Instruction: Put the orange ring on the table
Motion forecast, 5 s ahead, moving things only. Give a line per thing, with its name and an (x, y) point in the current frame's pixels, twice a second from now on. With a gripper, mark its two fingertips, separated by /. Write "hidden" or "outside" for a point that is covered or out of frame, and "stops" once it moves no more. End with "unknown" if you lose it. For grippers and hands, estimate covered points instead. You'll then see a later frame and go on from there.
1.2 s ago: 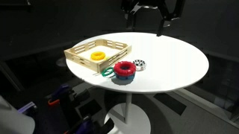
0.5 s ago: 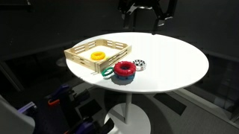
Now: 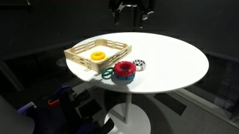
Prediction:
robot gripper: (117, 24)/(141, 28) (112, 26)/(133, 28) (102, 36)/(120, 38) (98, 42)/(115, 44) (95, 46)/(111, 48) (94, 49)/(110, 51) (95, 52)/(110, 53) (95, 53)/(110, 53) (95, 54)/(109, 54) (97, 55)/(108, 56) (101, 55)/(105, 56)

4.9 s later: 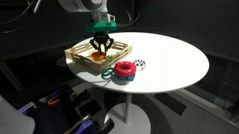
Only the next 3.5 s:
orange ring: (98, 56) (101, 55) (108, 48) (117, 45) (123, 50) (129, 56) (132, 58) (132, 58)
black and white ring: (139, 63) (139, 63) (139, 63) (140, 64) (144, 67) (149, 71) (151, 72) (150, 72)
robot gripper: (101, 55)/(105, 56) (105, 53)/(107, 54) (111, 47)/(114, 48) (119, 42)/(123, 43) (122, 42)/(132, 43) (124, 42)/(141, 44) (122, 34)/(143, 36) (118, 23)/(141, 25)

